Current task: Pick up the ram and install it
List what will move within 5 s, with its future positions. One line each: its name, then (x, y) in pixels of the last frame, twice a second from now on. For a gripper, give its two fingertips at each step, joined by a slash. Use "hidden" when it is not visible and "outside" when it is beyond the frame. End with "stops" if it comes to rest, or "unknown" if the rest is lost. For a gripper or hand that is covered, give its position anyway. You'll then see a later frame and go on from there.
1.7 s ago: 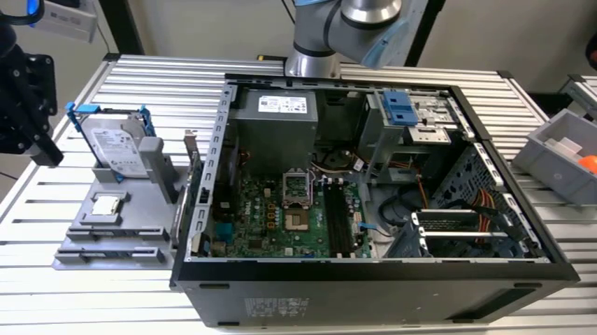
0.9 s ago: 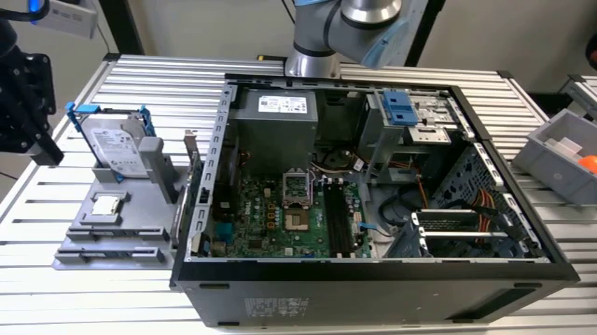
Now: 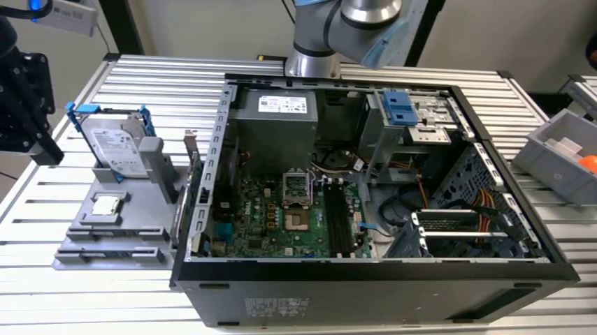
gripper: (51, 161)/(51, 161) (51, 161)/(51, 161) (51, 161)/(51, 161) (50, 161)/(50, 161) (50, 161)/(50, 161) (50, 161)/(50, 161) (59, 125)/(24, 186) stops

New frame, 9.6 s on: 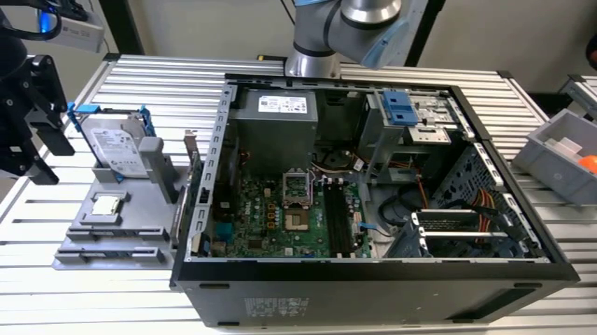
gripper: (66, 134)/(30, 194) (67, 135)/(31, 195) (68, 135)/(32, 196) (68, 136)/(33, 197) (69, 138)/(34, 198) (71, 139)/(34, 199) (72, 140)/(35, 200) stops

